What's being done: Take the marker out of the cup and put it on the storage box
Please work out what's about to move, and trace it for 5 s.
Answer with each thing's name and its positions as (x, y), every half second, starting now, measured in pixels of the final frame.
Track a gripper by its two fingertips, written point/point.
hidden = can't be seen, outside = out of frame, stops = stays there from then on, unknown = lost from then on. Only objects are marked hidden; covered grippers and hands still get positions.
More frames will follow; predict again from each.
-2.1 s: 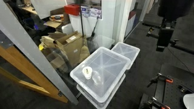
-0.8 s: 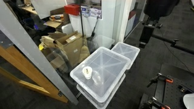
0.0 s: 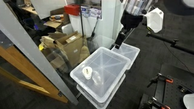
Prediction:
gripper: (122, 38)/(117, 47) (117, 42)/(113, 51) (113, 43)/(108, 51) (110, 44)/(101, 49) (109, 43)/(98, 45) (111, 35)/(100, 37) (109, 34)/(98, 37) (108, 35)/(97, 35) (106, 43)/(94, 41) (101, 50)/(90, 49) (96, 56)/(85, 55)

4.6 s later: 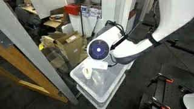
gripper: (100, 51)/(89, 50) (95, 57)/(84, 57) (93, 61)/(82, 63) (93, 64)/(83, 67) (92, 67)/(83, 70) (90, 69)/(84, 71) (91, 69)/(85, 71) (91, 69)/(86, 71) (91, 69)/(86, 71) (90, 69)/(85, 71) (89, 69)/(84, 71)

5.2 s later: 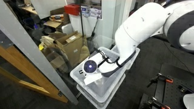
gripper: (89, 69)/(84, 71) (87, 70)/(85, 71) (87, 70)/(85, 70) (86, 69)/(84, 69) (86, 67)/(84, 68) (89, 62)/(87, 62) (94, 53)/(92, 53) (101, 47)/(99, 47) (103, 47)/(101, 47) (102, 49)/(100, 49) (100, 51)/(98, 50)

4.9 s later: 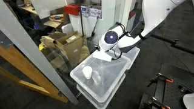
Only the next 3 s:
marker pen: hidden hidden (96, 58) (98, 61) (99, 66) (100, 72) (94, 73)
gripper: (100, 51)/(98, 50) (99, 52)/(98, 51) (98, 55)/(96, 55) (99, 57)/(97, 57) (100, 61)/(99, 62) (102, 64)/(98, 65) (103, 62)/(95, 64)

